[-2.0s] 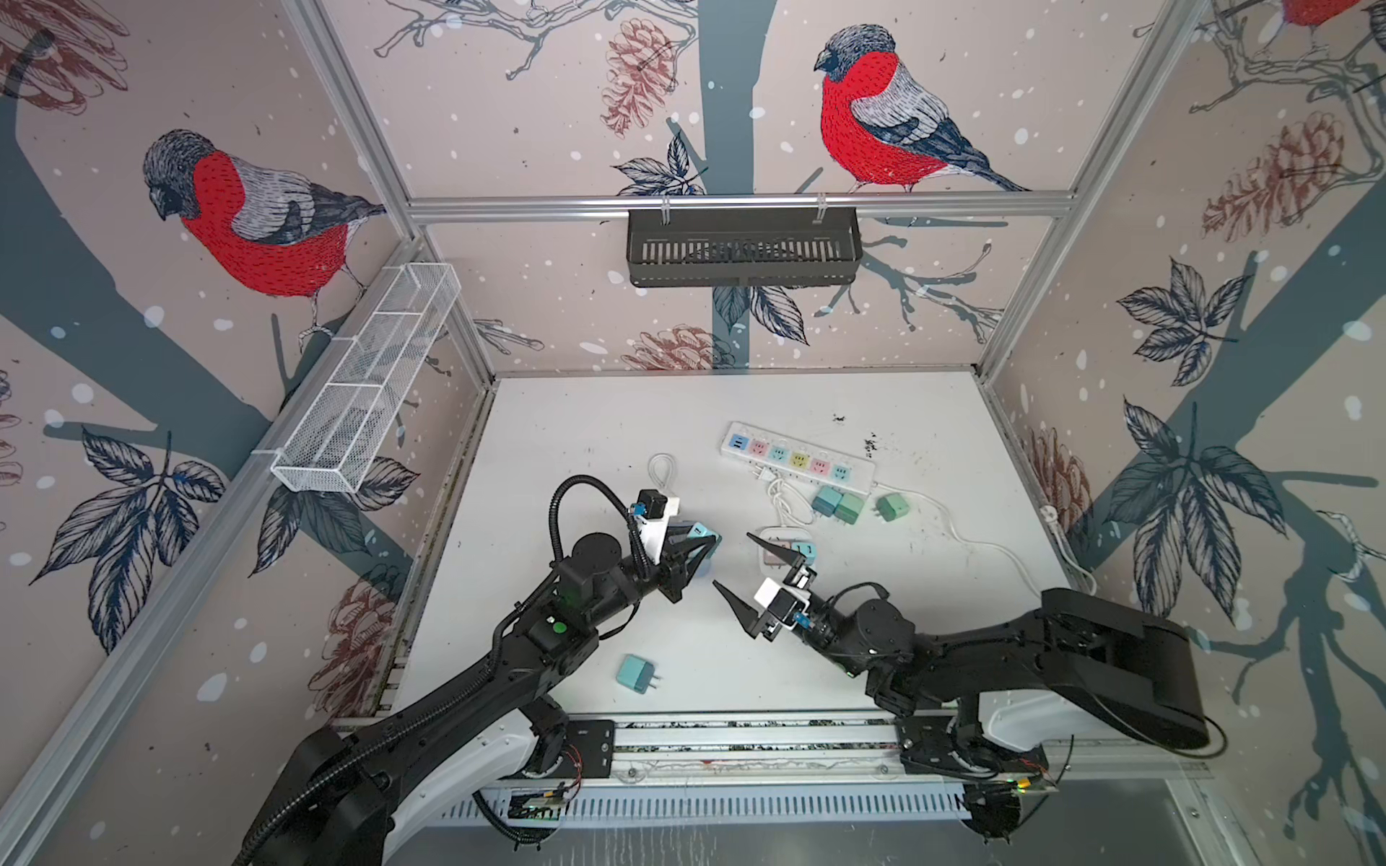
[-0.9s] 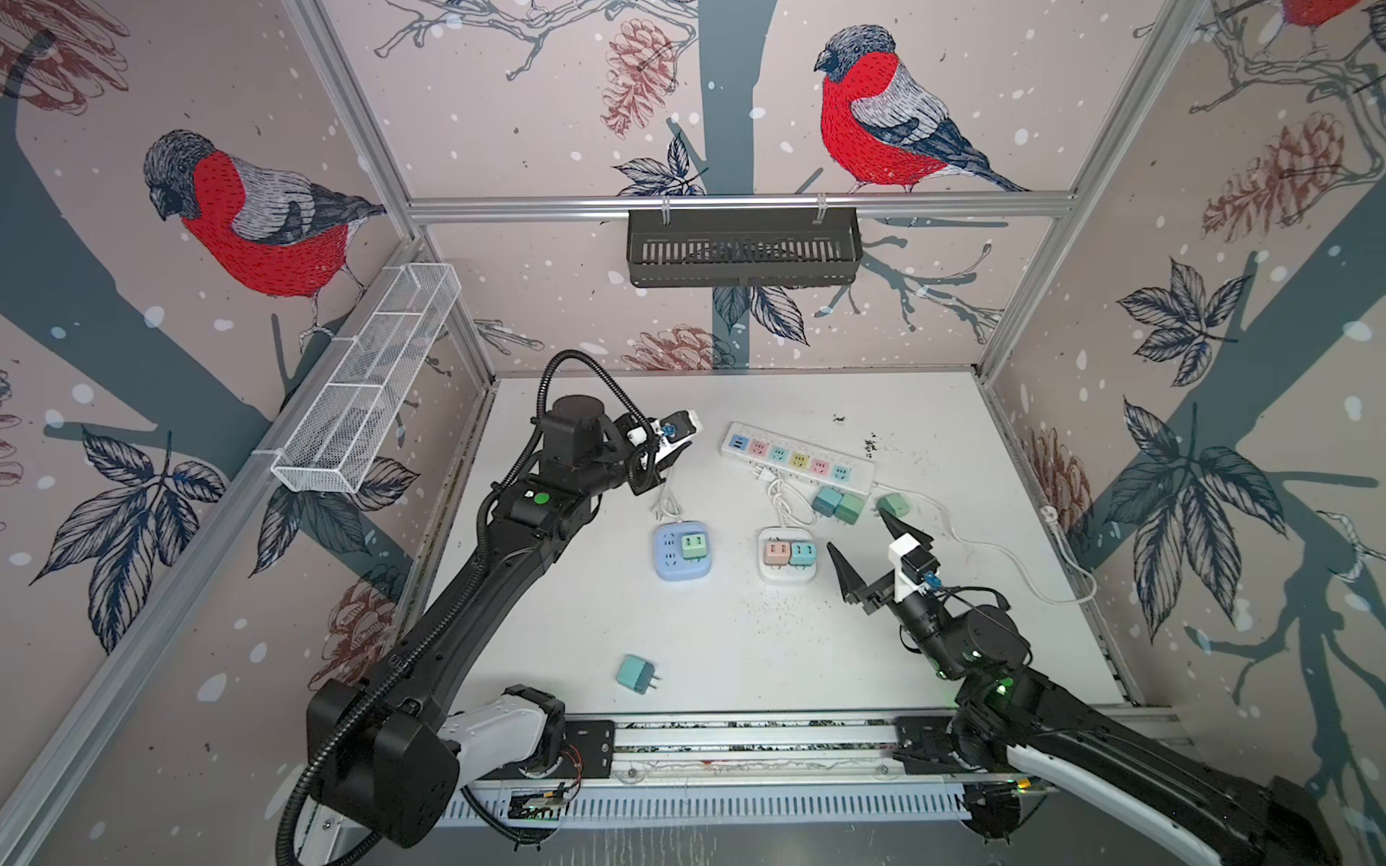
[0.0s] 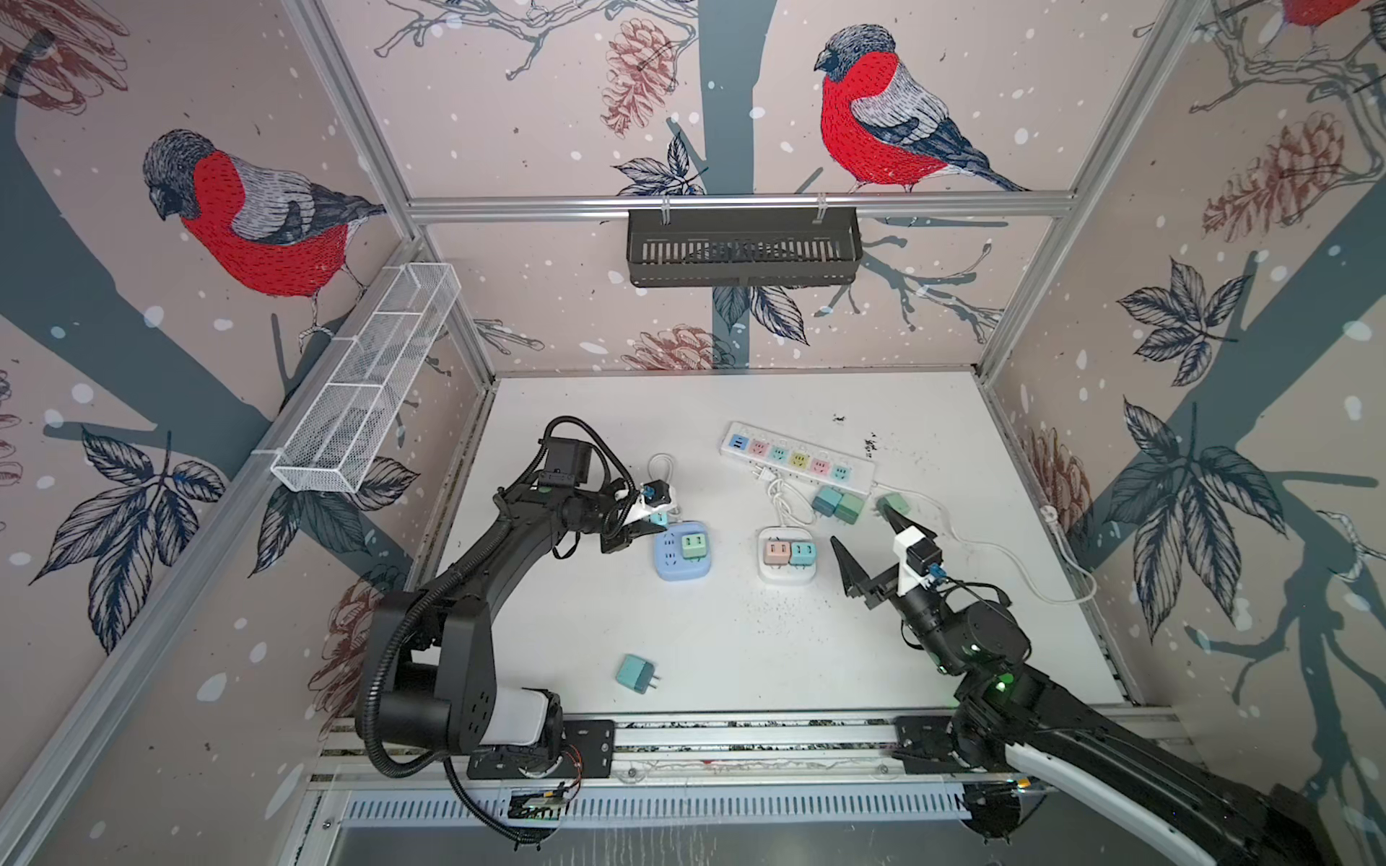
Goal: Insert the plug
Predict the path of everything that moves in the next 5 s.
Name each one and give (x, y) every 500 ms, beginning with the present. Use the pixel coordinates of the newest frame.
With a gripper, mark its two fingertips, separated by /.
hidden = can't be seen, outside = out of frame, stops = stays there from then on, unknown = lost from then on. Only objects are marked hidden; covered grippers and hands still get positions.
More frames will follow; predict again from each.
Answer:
teal plug: (656, 520) (670, 537) (675, 541) (677, 540) (679, 538) (681, 538) (686, 543) (689, 543) (694, 541) stops
robot's left gripper: (663, 513)/(664, 528) (674, 533)/(674, 548) (679, 540)/(679, 554) (683, 541)/(683, 555) (682, 534)/(683, 548) (687, 536)/(687, 550) (690, 542)/(691, 557) (691, 535)/(693, 550) (697, 538)/(700, 553) stops

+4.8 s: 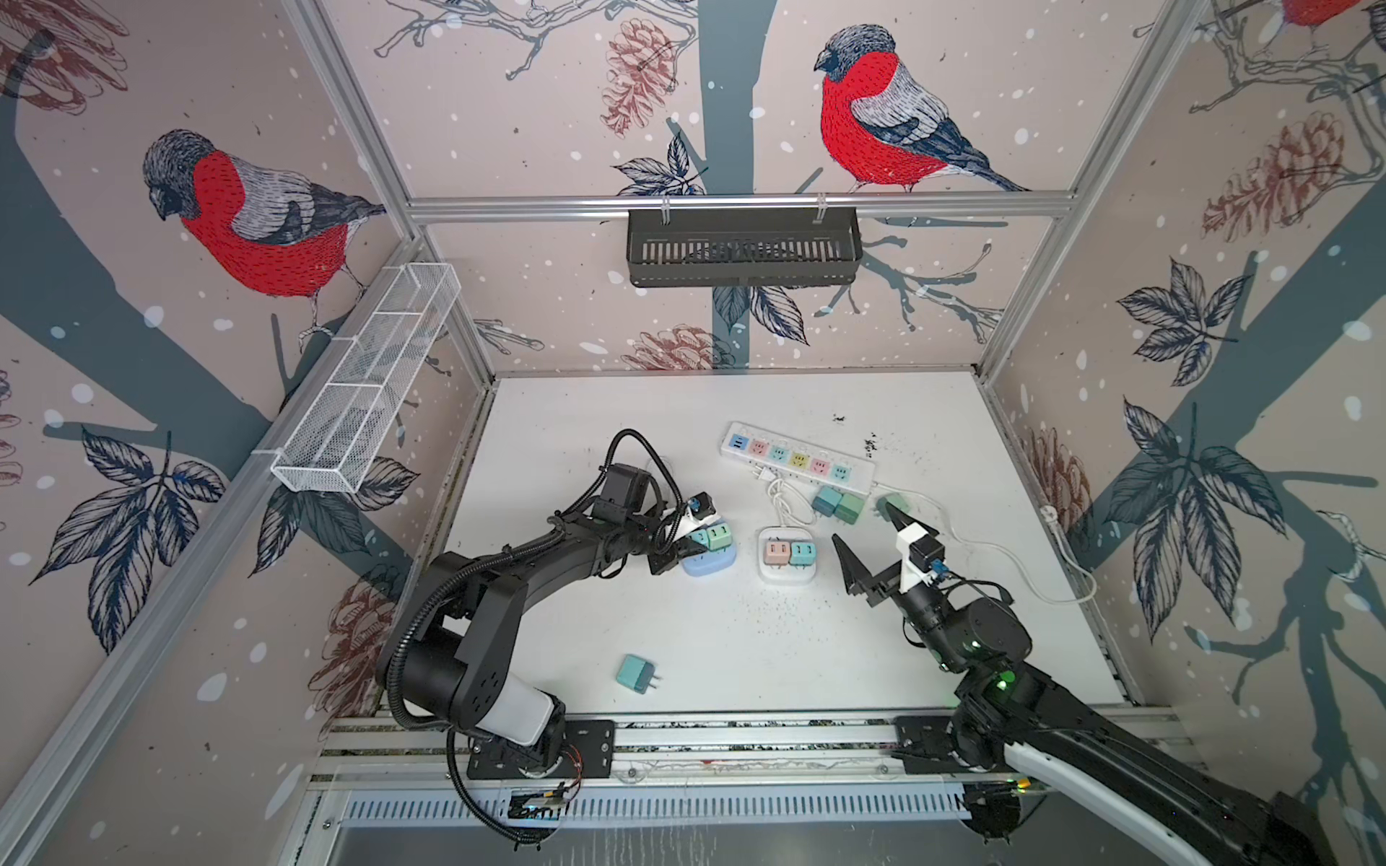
robot's left gripper: (701, 535)/(705, 549) (703, 532)/(708, 546) (693, 528)/(696, 542) (669, 506)/(681, 554) (628, 409)/(676, 453) (623, 405)/(661, 382) (606, 376)/(653, 360) (691, 409)/(732, 407) (700, 422)/(739, 423) (709, 431)/(747, 433) (708, 444)/(745, 446)
robot's right gripper: (834, 535)/(884, 506) (835, 534)/(885, 506) (835, 535)/(884, 506) (833, 535)/(883, 506) (859, 514)/(917, 499) (901, 489)/(956, 499) (890, 450)/(935, 471) (871, 459)/(909, 475) (858, 455)/(891, 470) (848, 461)/(874, 473) (826, 454)/(852, 462)

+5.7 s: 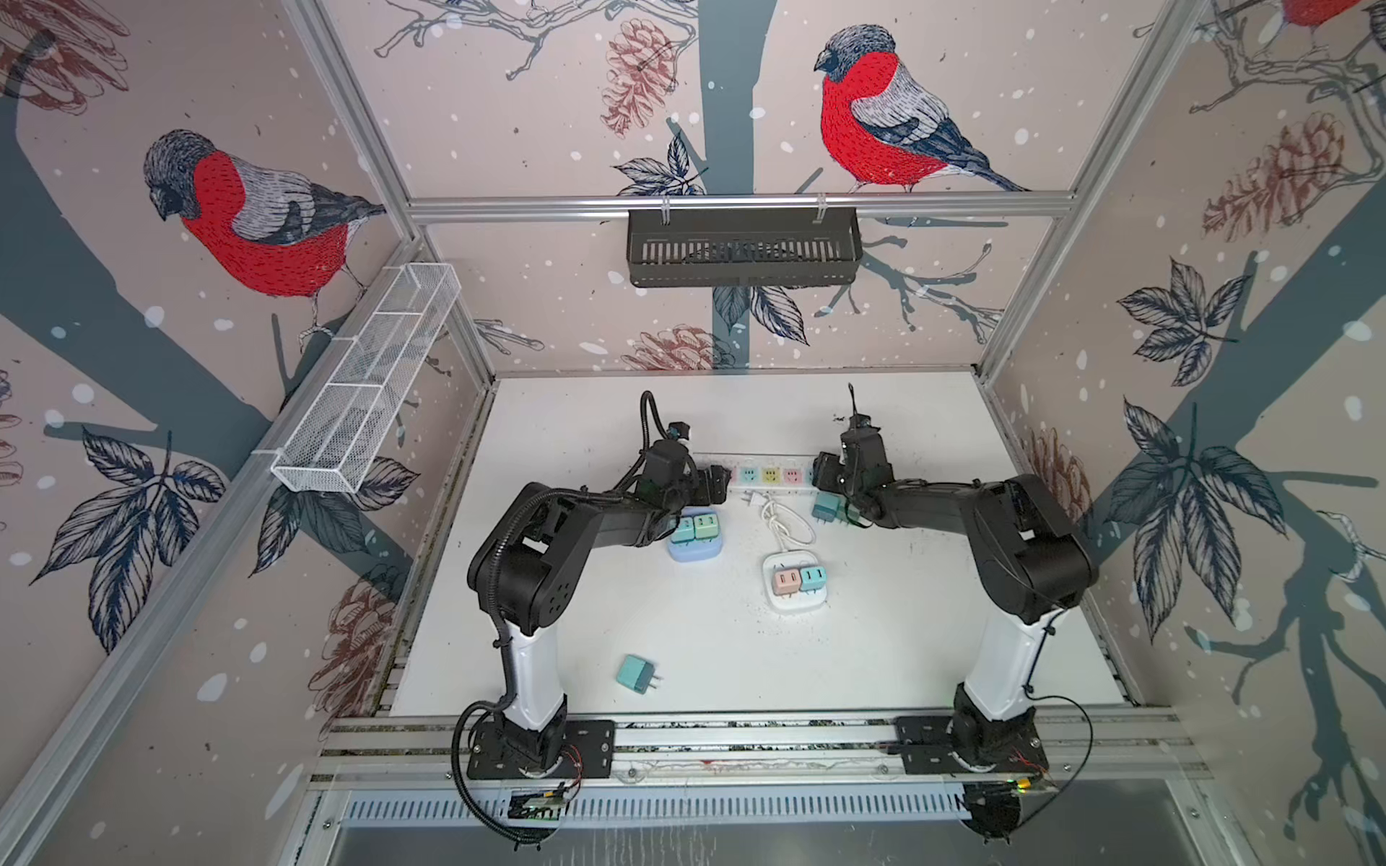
green plug: hidden hidden hidden (892, 507) hidden hidden hidden hidden (875, 481) (877, 465) (857, 435)
robot's left gripper: (692, 475)/(731, 474) (686, 463)/(727, 465) (631, 482)/(677, 481) (586, 487)/(638, 478) (584, 489)/(635, 479) (584, 489)/(635, 480) (584, 489)/(635, 480) (584, 488)/(635, 479) (573, 464)/(625, 448) (583, 469)/(637, 468) (606, 420)/(662, 420)
robot's right gripper: (813, 464)/(841, 470) (816, 450)/(850, 459) (878, 494)/(915, 511) (883, 515)/(920, 535) (876, 514)/(912, 534) (868, 502)/(903, 520) (871, 498)/(899, 511) (869, 501)/(890, 510) (861, 481)/(885, 488) (863, 464)/(889, 465) (845, 436)/(870, 432)

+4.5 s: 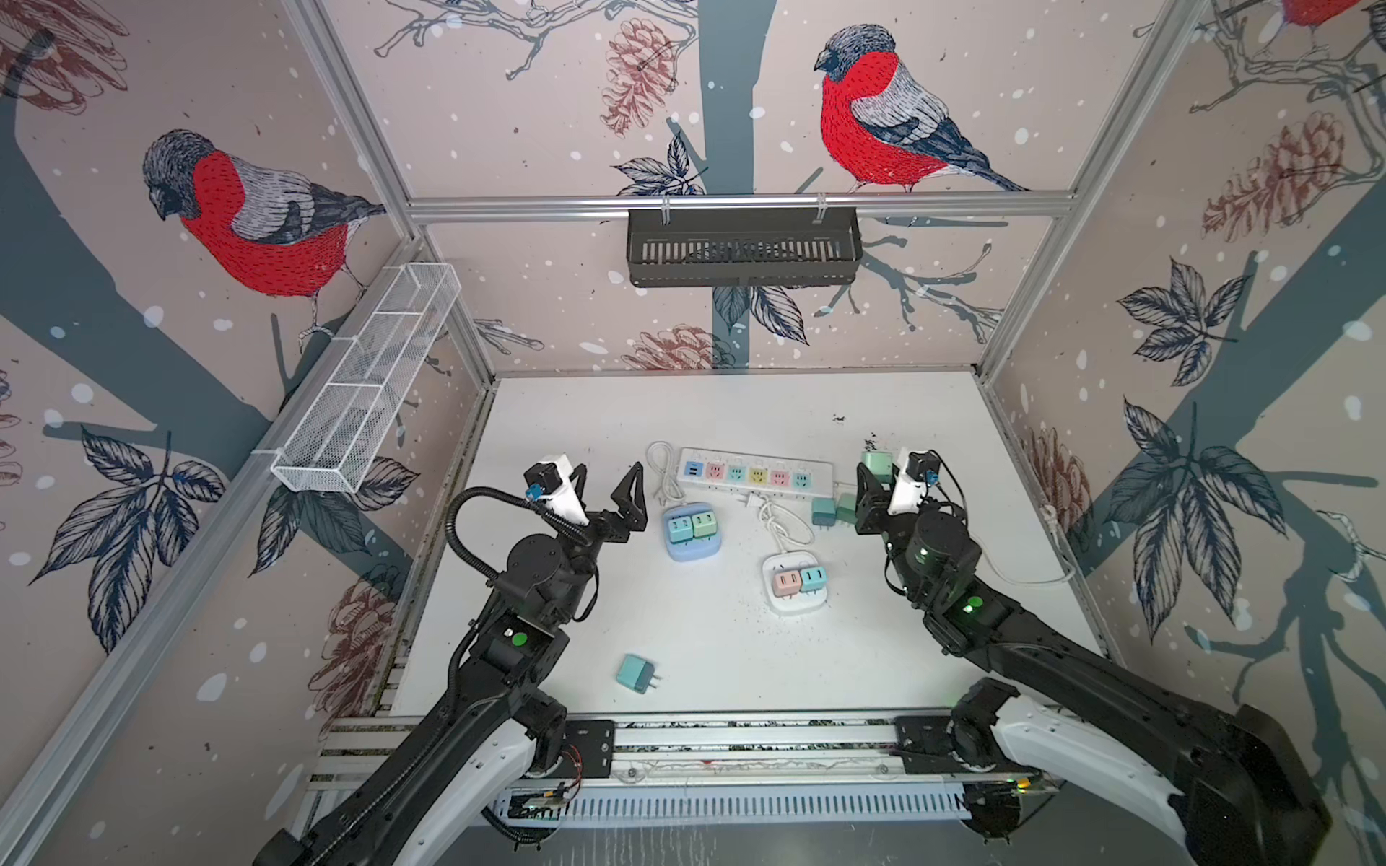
green plug: (877, 463) (855, 433) (821, 457) (805, 466) (788, 476) (777, 480) (773, 479) (764, 470) (752, 478) (764, 483) (793, 465)
robot's left gripper: (586, 466)/(639, 465) (605, 419)/(663, 420) (616, 422)/(671, 430) (669, 445)/(708, 466) (724, 464)/(753, 491) (756, 459)/(780, 483) (771, 474)/(786, 490) (772, 474)/(781, 485) (753, 463)/(763, 477) (762, 474)/(769, 490) (792, 460)/(795, 474)
robot's right gripper: (861, 465)/(887, 465) (841, 435)/(866, 430) (806, 461)/(831, 452) (800, 482)/(824, 469) (770, 483)/(793, 466) (761, 491)/(782, 472) (754, 491)/(776, 471) (769, 506)/(816, 467) (855, 468)/(914, 455) (878, 458)/(933, 466) (883, 462)/(936, 471)

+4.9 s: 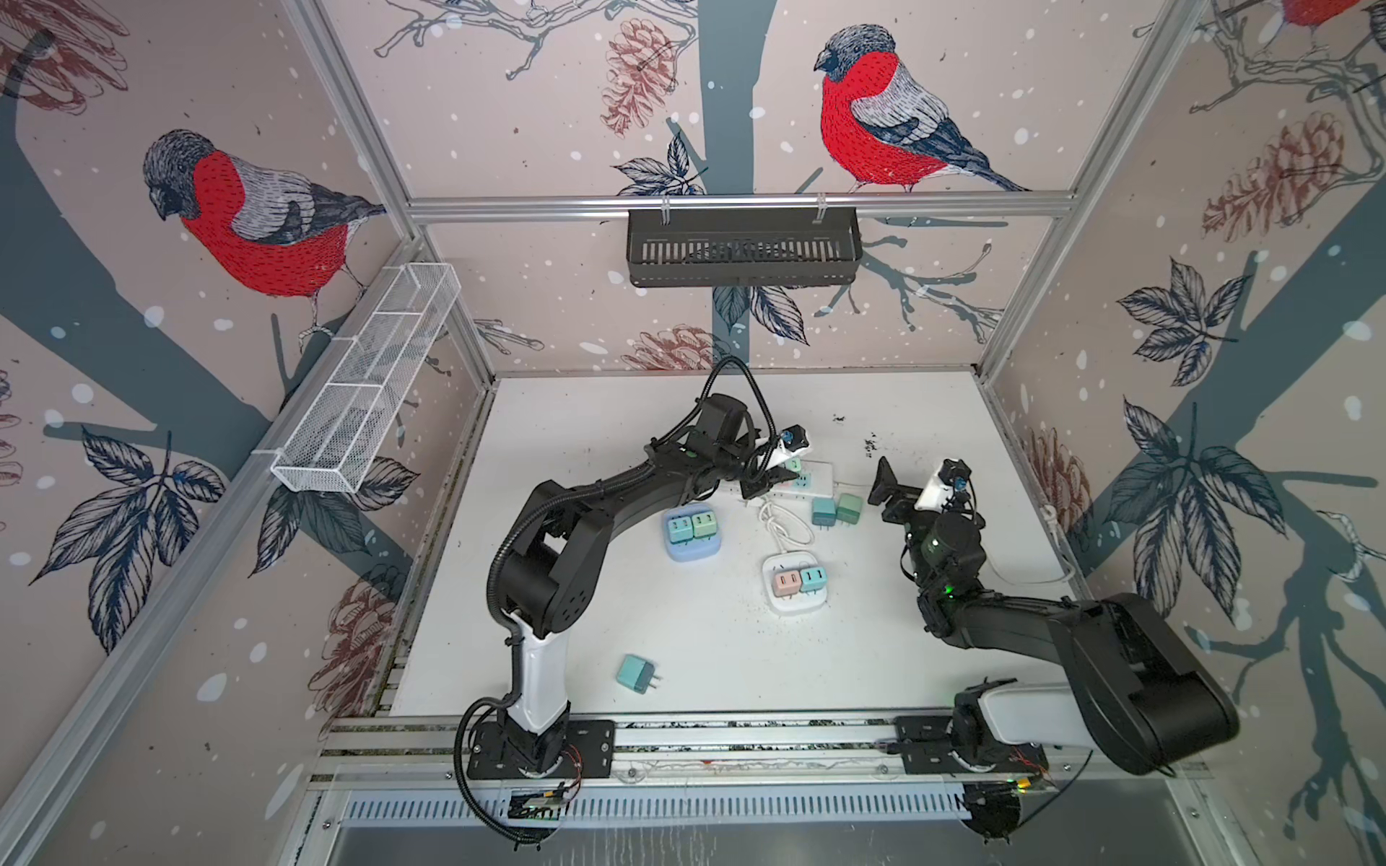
robot's left gripper: (794, 460)/(797, 475) (797, 463)/(799, 477) (804, 462)/(806, 475) (810, 463)/(812, 475) (810, 462)/(812, 474) (810, 464)/(813, 476) (807, 459)/(814, 488) (799, 422)/(812, 469) (661, 432)/(708, 467) (581, 422)/(636, 430) (576, 417)/(624, 423)
robot's right gripper: (883, 459)/(936, 469) (881, 459)/(934, 469) (881, 458)/(934, 467) (881, 456)/(933, 466) (881, 456)/(933, 466) (881, 456)/(933, 465) (880, 457)/(932, 467) (881, 456)/(933, 467) (888, 443)/(939, 460) (869, 455)/(907, 472) (842, 487)/(877, 499)

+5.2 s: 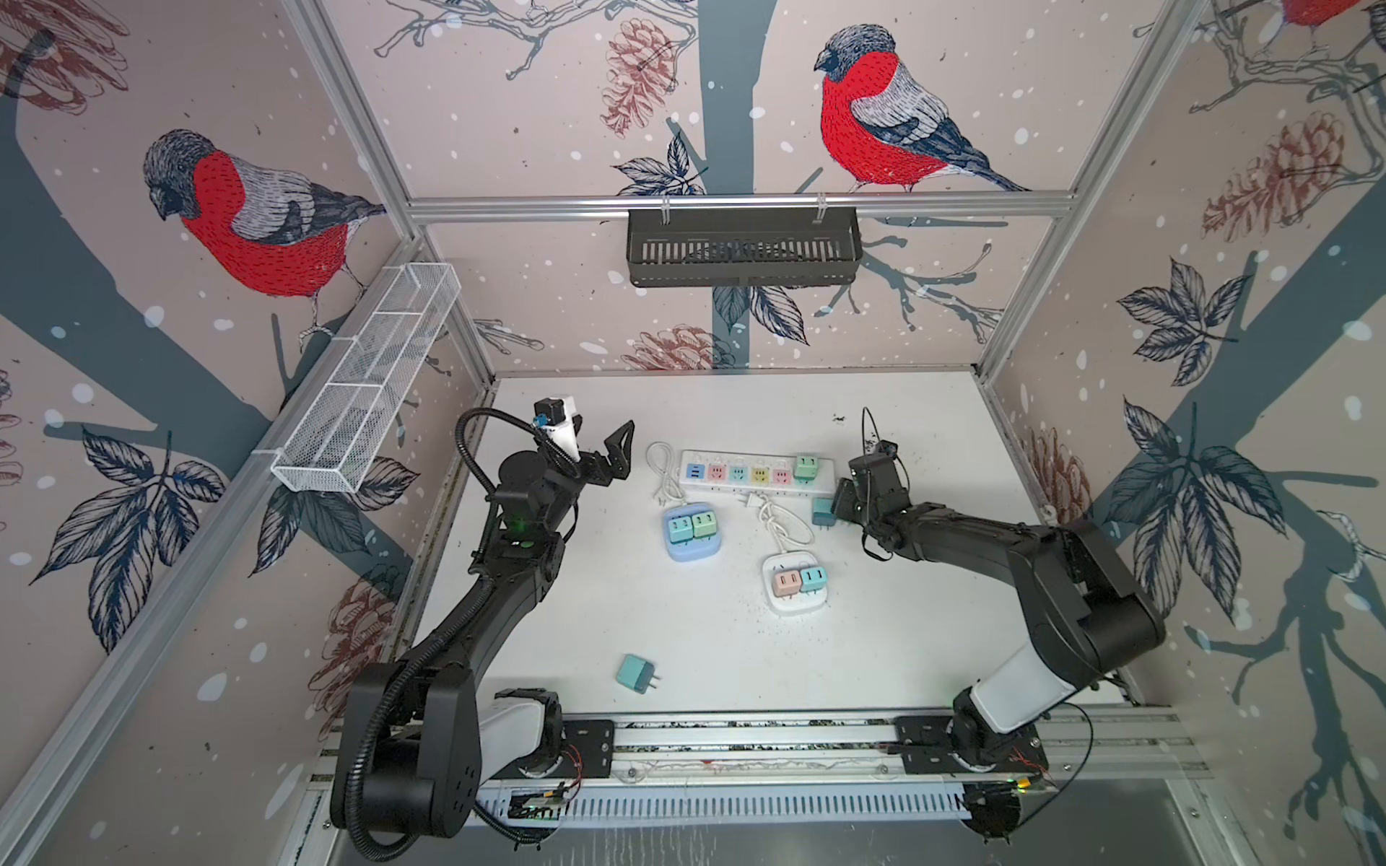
green plug: hidden hidden hidden (852, 491) (845, 471) (825, 476) (806, 481) (795, 472) (793, 470) (762, 461) (762, 455)
robot's left gripper: (581, 418)/(631, 423) (588, 419)/(640, 425) (591, 420)/(643, 425) (582, 421)/(632, 414) (618, 419)/(662, 427) (694, 426)/(726, 451) (769, 451)/(790, 483) (788, 457)/(803, 480) (798, 469)/(805, 480) (765, 458)/(772, 470) (767, 447)/(773, 460)
robot's right gripper: (840, 491)/(871, 501) (845, 510)/(871, 517) (846, 516)/(868, 521) (842, 492)/(864, 494) (837, 471)/(861, 467) (815, 484)/(839, 473) (791, 489)/(815, 474) (779, 488)/(802, 472) (779, 484)/(802, 469) (788, 507)/(839, 477) (881, 466)/(942, 470)

